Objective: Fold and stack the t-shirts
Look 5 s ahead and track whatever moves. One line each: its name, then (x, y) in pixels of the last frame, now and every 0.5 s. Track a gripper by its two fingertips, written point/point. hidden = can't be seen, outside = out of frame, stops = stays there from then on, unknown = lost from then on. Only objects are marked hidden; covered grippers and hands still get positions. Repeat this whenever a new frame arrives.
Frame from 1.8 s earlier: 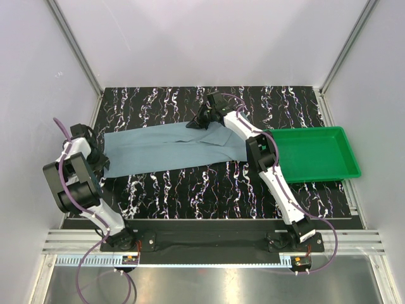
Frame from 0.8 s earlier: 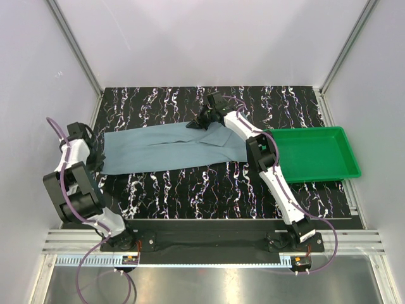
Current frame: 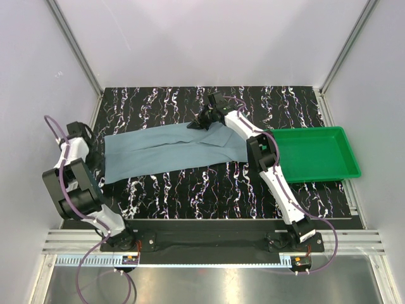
robot's left gripper: (91, 175)/(99, 168) (108, 146)/(110, 143) (108, 155)/(110, 153) (103, 148)/(107, 145) (127, 148)/(132, 145) (139, 160)/(145, 157) (142, 162)/(147, 159) stops
robot's right gripper: (189, 128)/(189, 128) (189, 128)/(189, 128) (190, 128)/(190, 128) (191, 125)/(193, 127) (212, 114)/(220, 120) (229, 130)/(240, 136) (233, 128)/(240, 132) (231, 127)/(236, 131) (231, 119)/(231, 119) (223, 117)/(223, 117) (222, 112)/(222, 112)

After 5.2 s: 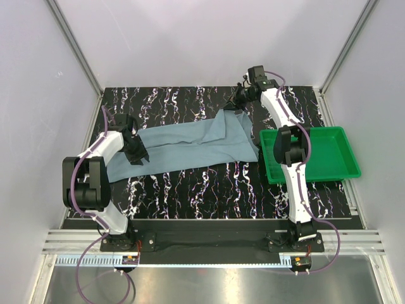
robot's left gripper: (143, 163)/(149, 160) (143, 163)/(149, 161) (143, 163)/(149, 161) (143, 163)/(149, 161) (143, 166)/(149, 163) (143, 167)/(148, 164) (138, 167)/(144, 164) (121, 188)/(132, 177) (113, 190)/(121, 174) (109, 184)/(109, 184) (95, 186)/(100, 174)
robot's right gripper: (221, 109)/(221, 109) (220, 106)/(220, 106) (218, 111)/(222, 115) (221, 128)/(230, 134) (214, 137)/(222, 142) (209, 126)/(212, 128) (209, 127)/(218, 131) (236, 156)/(252, 159) (241, 157)/(258, 161) (242, 158)/(259, 161) (242, 161)/(254, 164)

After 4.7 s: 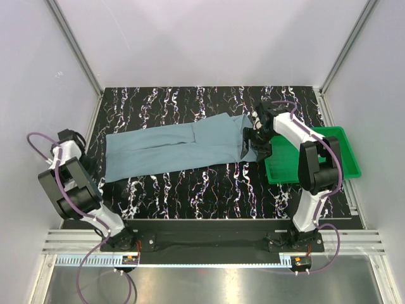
blue-grey t-shirt: (182, 148) (182, 148) (182, 148) (182, 148) (182, 148) (180, 148) (172, 151) (172, 151) (172, 151) (173, 152) (175, 155)
robot's left gripper: (97, 178)/(97, 178) (102, 190)/(108, 176) (112, 193)/(116, 180) (109, 185)/(113, 171) (111, 190)/(114, 174) (111, 181)/(111, 178) (96, 179)/(97, 178) (104, 173)/(111, 162) (121, 171)/(125, 165) (120, 177)/(125, 172) (119, 178)/(124, 173)
robot's right gripper: (242, 158)/(256, 161) (242, 161)/(254, 164) (240, 155)/(252, 158) (239, 159)/(251, 162) (238, 159)/(250, 162) (239, 159)/(250, 162) (239, 162)/(250, 165) (238, 163)/(249, 166) (239, 162)/(244, 163) (244, 165)/(244, 165) (246, 170)/(246, 170)

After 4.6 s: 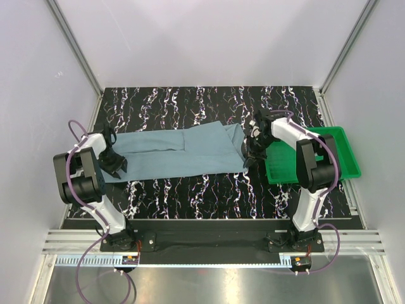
robot's left gripper: (119, 178)/(124, 172) (119, 178)/(124, 173) (116, 179)/(122, 173) (120, 164)/(127, 158) (129, 161)/(136, 156) (131, 162)/(137, 156) (132, 164)/(138, 159) stops
robot's right gripper: (245, 167)/(245, 167) (245, 165)/(245, 165) (249, 177)/(254, 179) (238, 139)/(244, 141) (233, 141)/(239, 142) (225, 123)/(231, 125) (222, 129)/(227, 130) (223, 129)/(223, 129) (221, 131)/(221, 131) (220, 138)/(222, 138) (217, 143)/(220, 144)

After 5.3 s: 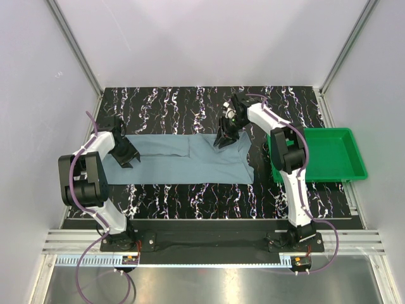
blue-grey t-shirt: (177, 159) (177, 159) (177, 159) (177, 159) (177, 159) (177, 159) (191, 149) (203, 140) (203, 140) (203, 141) (206, 149)
robot's left gripper: (133, 166)/(139, 161) (133, 166)/(139, 161) (133, 167)/(140, 162) (129, 164)/(137, 158) (140, 159)/(151, 154) (139, 161)/(150, 157) (138, 162)/(150, 158) (134, 155)/(148, 153) (159, 145)/(173, 150) (162, 148)/(174, 153) (176, 171)/(188, 173)
robot's right gripper: (215, 146)/(219, 148) (207, 135)/(208, 135) (196, 142)/(196, 142) (201, 129)/(206, 132) (220, 143)/(231, 154) (217, 154)/(225, 165) (221, 134)/(233, 142) (236, 111)/(253, 117) (244, 126)/(266, 130) (245, 142)/(267, 146) (238, 140)/(259, 145)

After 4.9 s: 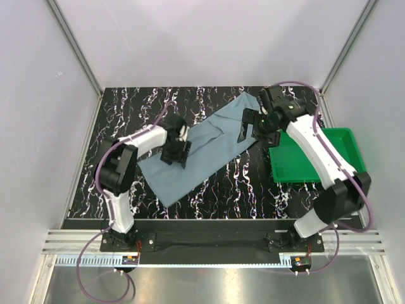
blue-grey t-shirt: (205, 148) (212, 161) (212, 161) (196, 158) (192, 158) (191, 158) (191, 158) (191, 158) (191, 158) (192, 155) (193, 147)
robot's left gripper: (173, 165)/(185, 168) (180, 180)/(195, 179) (170, 147)/(187, 147) (146, 158)/(162, 154) (142, 173)/(156, 166) (140, 207)/(152, 198) (143, 219)/(154, 209) (147, 217)/(154, 210) (150, 215)/(153, 212) (152, 214)/(152, 214) (155, 183)/(155, 183)
robot's right gripper: (239, 141)/(260, 146) (228, 117)/(246, 121) (229, 126)/(245, 129) (192, 120)/(209, 118) (205, 117)/(224, 120) (215, 201)/(230, 204) (208, 212)/(217, 217) (203, 215)/(212, 221) (206, 219)/(214, 225) (208, 220)/(208, 220) (216, 194)/(216, 194)

